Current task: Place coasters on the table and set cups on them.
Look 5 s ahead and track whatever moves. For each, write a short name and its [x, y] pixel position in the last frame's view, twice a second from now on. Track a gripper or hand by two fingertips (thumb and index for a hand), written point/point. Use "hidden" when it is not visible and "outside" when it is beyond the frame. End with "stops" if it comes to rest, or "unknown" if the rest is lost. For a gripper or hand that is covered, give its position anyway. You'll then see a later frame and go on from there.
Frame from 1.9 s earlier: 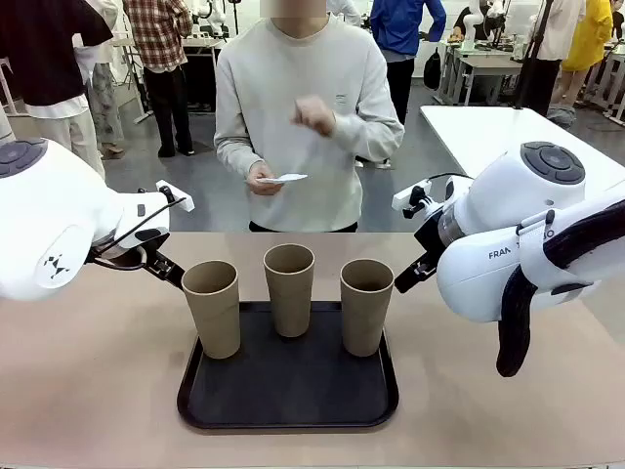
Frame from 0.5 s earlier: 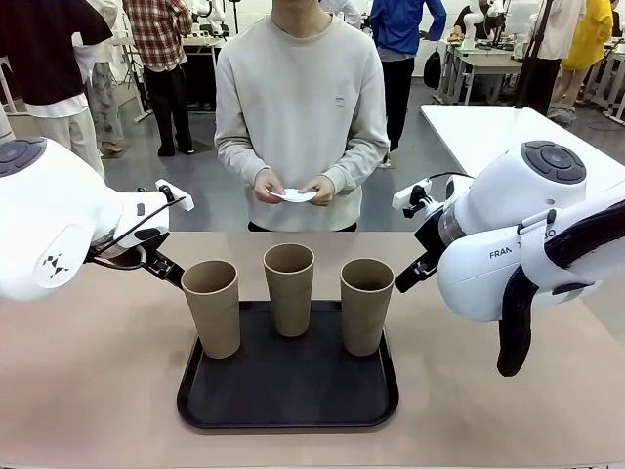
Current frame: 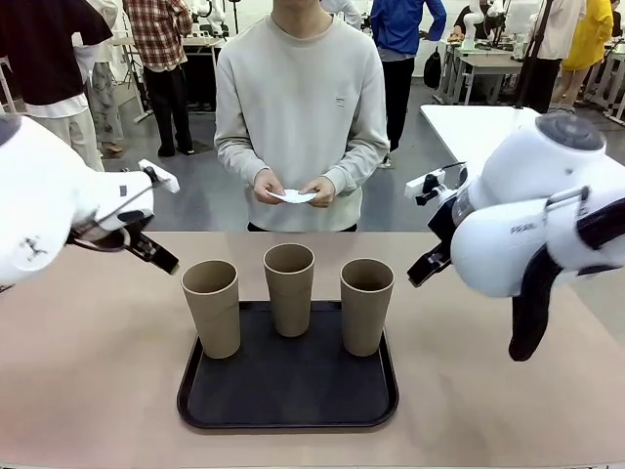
white scalloped coaster: [296, 197] [297, 197] [297, 198] [297, 198] [296, 198] [296, 198] [296, 198] [328, 203] [451, 247] [475, 267] [474, 272]
hand on the left: [284, 193]/[281, 200] [284, 194]/[281, 201] [284, 195]/[281, 201] [284, 195]/[281, 202] [283, 195]/[281, 202] [283, 195]/[281, 203] [280, 195]/[285, 204] [274, 193]/[284, 201] [272, 191]/[282, 199] stops
hand on the right: [300, 191]/[307, 201] [301, 192]/[308, 202] [301, 193]/[309, 202] [300, 193]/[308, 203] [300, 193]/[308, 203] [301, 193]/[307, 203] [309, 192]/[305, 201] [342, 198]/[334, 207] [453, 239]/[457, 238] [470, 251]/[479, 250] [368, 214]/[367, 219]
robot's left gripper: [174, 271]/[141, 250] [136, 269]/[100, 245] [120, 276]/[83, 249] [124, 267]/[90, 257] [45, 205]/[42, 248] outside outside stops
robot's right gripper: [448, 261]/[414, 281] [504, 268]/[461, 289] [515, 272]/[469, 294] [514, 284]/[471, 287] [613, 300]/[595, 249] outside outside stops

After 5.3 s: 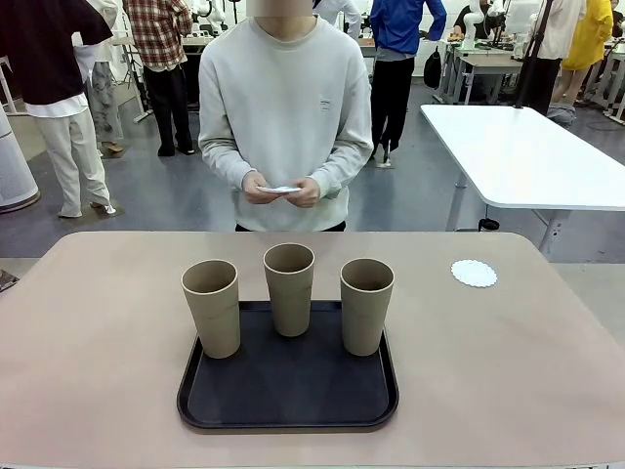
stack of white coasters: [279, 190] [272, 192] [275, 193] [284, 194] stops
hand on the left: [267, 187]/[278, 194] [262, 190]/[273, 197] [265, 191]/[274, 198] [276, 193]/[281, 200] [285, 193]/[288, 200] stops
hand on the right: [293, 186]/[284, 195] [283, 189]/[277, 197] [284, 190]/[281, 198] [293, 191]/[292, 200] stops
robot's right gripper: outside outside [608, 267]/[590, 239] [563, 282]/[569, 290] [530, 271]/[528, 287] [525, 267]/[529, 288] [450, 247]/[471, 283] [443, 254]/[467, 287] [441, 255]/[465, 288] [439, 253]/[456, 284] [431, 271]/[446, 303]

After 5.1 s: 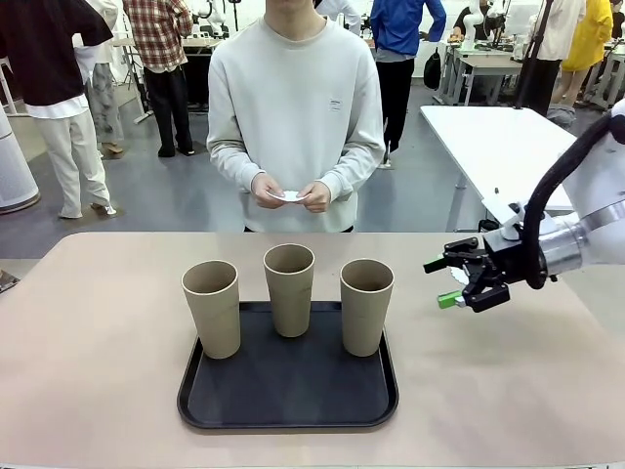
robot's right gripper: [427, 271]/[440, 303] [398, 267]/[406, 296] [394, 268]/[403, 298] [395, 272]/[403, 301] [389, 283]/[396, 312] [379, 289]/[387, 319] [376, 292]/[384, 322] [367, 295]/[376, 324] [359, 293]/[367, 321] [358, 293]/[366, 321] [354, 299]/[365, 327]

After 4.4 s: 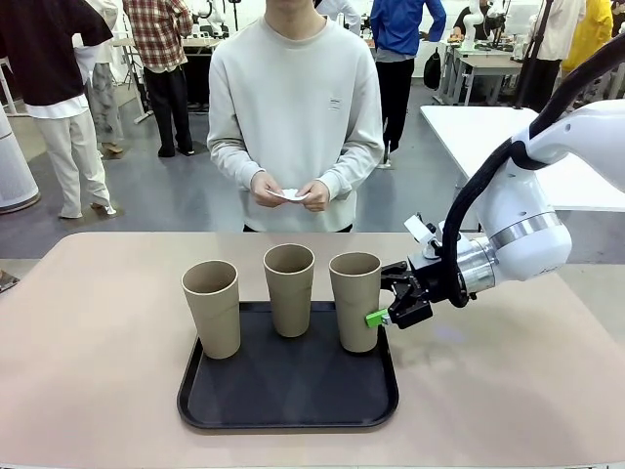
tan plastic cup: [356, 301] [359, 306] [359, 308] [356, 310] [357, 300] [376, 269] [400, 234] [423, 198] [500, 182] [525, 168] [522, 174]
robot's right gripper: [358, 293]/[367, 321] [355, 298]/[365, 325] [352, 300]/[363, 327] [343, 306]/[352, 326] [345, 296]/[355, 321] [380, 238]/[385, 264] [402, 205]/[400, 227] [419, 191]/[420, 211] [497, 179]/[504, 193] [519, 161]/[523, 171] [517, 165]/[521, 175]

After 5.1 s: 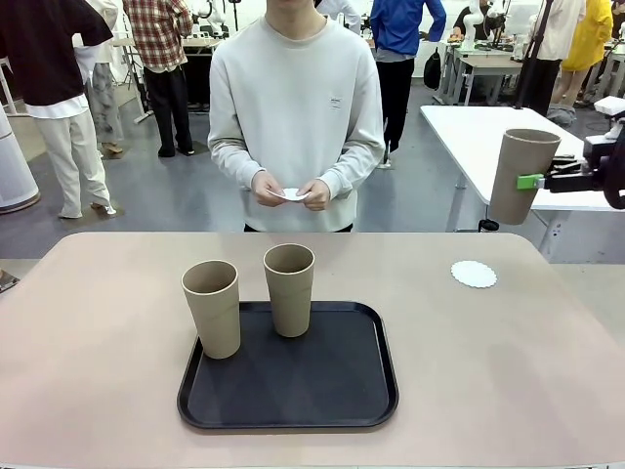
tan plastic cup: [520, 176] [510, 195] [500, 214] [499, 215] [497, 217] [492, 224] [487, 231] [485, 236] [484, 240] stops
robot's right gripper: [513, 170]/[518, 180] [504, 194]/[511, 203] [491, 210]/[499, 219] [490, 212]/[498, 220] [489, 211]/[498, 220] [483, 214]/[492, 228] [477, 225]/[487, 241] [476, 230]/[486, 247] [473, 235]/[483, 251] [473, 235]/[485, 252] [476, 239]/[490, 254]

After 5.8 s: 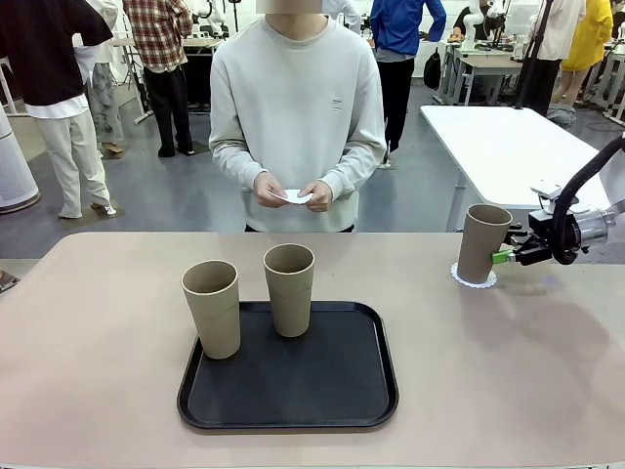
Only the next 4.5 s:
robot's right gripper: [480, 244]/[493, 259] [483, 245]/[496, 260] [502, 239]/[513, 254] [542, 226]/[536, 231] [531, 202]/[515, 205] [539, 208]/[506, 215] [541, 209]/[508, 216] [540, 209]/[508, 216] [540, 209]/[508, 216] [605, 238]/[570, 232]

